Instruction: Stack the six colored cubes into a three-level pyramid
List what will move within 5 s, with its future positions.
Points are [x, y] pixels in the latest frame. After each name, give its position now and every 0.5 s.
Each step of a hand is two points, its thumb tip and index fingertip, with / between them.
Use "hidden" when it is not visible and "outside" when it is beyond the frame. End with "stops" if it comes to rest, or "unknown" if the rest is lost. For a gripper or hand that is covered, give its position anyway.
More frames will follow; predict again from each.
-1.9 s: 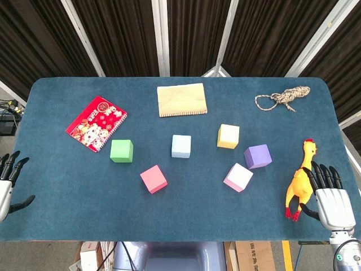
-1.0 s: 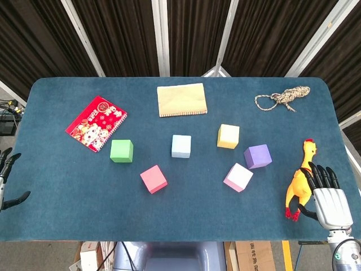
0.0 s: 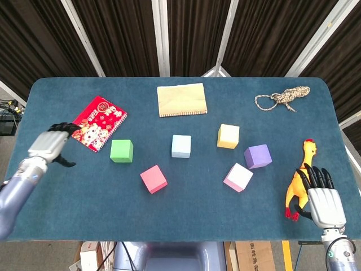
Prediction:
green cube: [122, 151] [122, 151] [122, 151] [122, 151] [122, 151] [122, 151] [122, 150] [129, 140] [140, 138] [147, 140] [152, 142]
left robot hand: [76, 164]/[81, 128] [98, 162]/[102, 129] [111, 164]/[116, 132] [117, 163]/[122, 133] [121, 163]/[125, 138] [121, 162]/[125, 138] [122, 159]/[125, 137] [129, 148]/[131, 127] [139, 145]/[141, 125] [145, 147]/[148, 127] [151, 150]/[154, 129]
right robot hand: [294, 205]/[296, 169] [294, 205]/[296, 169] [294, 205]/[297, 169] [296, 205]/[298, 170] [297, 205]/[299, 170] [297, 205]/[299, 169] [297, 205]/[299, 169] [299, 204]/[302, 169] [302, 203]/[305, 168] [303, 203]/[307, 168] [304, 203]/[309, 167]

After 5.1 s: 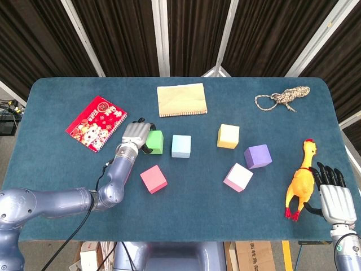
green cube: [153, 142] [157, 144] [159, 145] [160, 145] [161, 145] stops
left robot hand: [152, 150]/[155, 129] [156, 152]/[159, 131] [159, 152]/[162, 132] [160, 153]/[163, 132] [161, 153]/[164, 133] [161, 153]/[164, 132] [163, 153]/[165, 132] [163, 153]/[165, 133] [164, 153]/[166, 133] stops

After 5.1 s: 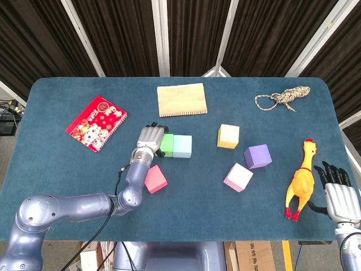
left robot hand: [165, 154]/[168, 130] [164, 156]/[169, 127] [156, 146]/[161, 113] [112, 137]/[114, 99] [85, 144]/[85, 104] [71, 148]/[68, 108] [57, 149]/[51, 110] [55, 151]/[49, 111] [56, 151]/[49, 112] [55, 150]/[48, 112] [52, 151]/[45, 113]
right robot hand: [308, 202]/[314, 166] [309, 202]/[315, 166] [304, 202]/[310, 167] [278, 187]/[279, 153] [252, 165]/[250, 133] [231, 152]/[227, 122] [228, 148]/[227, 120] [229, 147]/[228, 121] [229, 146]/[228, 122] stops

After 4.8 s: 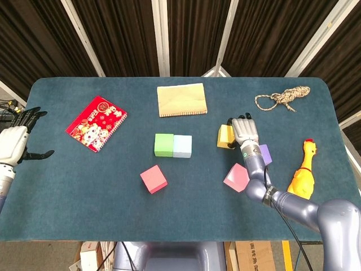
yellow cube: [228, 137] [225, 137] [219, 145] [215, 149] [213, 151] [209, 150] [204, 149] stops
left robot hand: [54, 151]/[47, 112] [50, 152]/[43, 113] [43, 161]/[41, 123] [38, 172]/[31, 134] [34, 176]/[24, 140] stops
right robot hand: [228, 145]/[227, 124] [225, 145]/[225, 124] [221, 154]/[219, 132] [217, 158]/[215, 136] [214, 160]/[211, 138] [210, 159]/[207, 138] [204, 157]/[202, 136] stops

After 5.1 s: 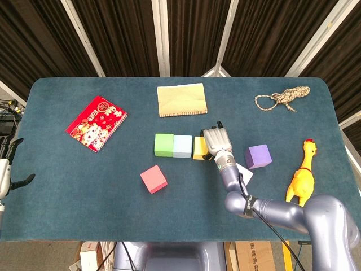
right robot hand: [203, 156]/[201, 136] [200, 155]/[198, 135] [200, 155]/[198, 134] [200, 155]/[197, 134] [200, 155]/[197, 134] [199, 157]/[197, 133] [203, 157]/[200, 128] [212, 154]/[208, 120] [242, 150]/[240, 115] [259, 160]/[254, 127] [272, 166]/[265, 134]

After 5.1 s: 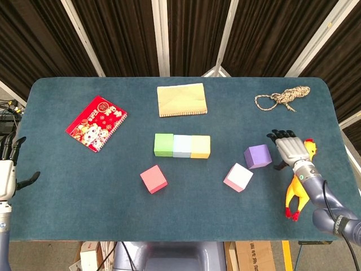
purple cube: [258, 156] [258, 156] [258, 156] [258, 156] [258, 156] [258, 156] [254, 150] [238, 139] [215, 134] [194, 135] [195, 133]
left robot hand: [39, 172]/[26, 137] [39, 172]/[25, 137] [39, 172]/[25, 137] [40, 172]/[25, 138] [40, 173]/[26, 138] [39, 172]/[25, 138] [38, 172]/[24, 138] [33, 171]/[18, 137] [24, 170]/[7, 136] [26, 169]/[10, 135] [26, 168]/[10, 134]
right robot hand: [274, 167]/[267, 135] [268, 167]/[260, 137] [263, 167]/[256, 139] [260, 166]/[253, 141] [260, 166]/[253, 142] [258, 165]/[253, 144] [255, 160]/[250, 138] [238, 148]/[233, 126] [214, 144]/[211, 120] [193, 144]/[191, 120] [194, 142]/[192, 119]

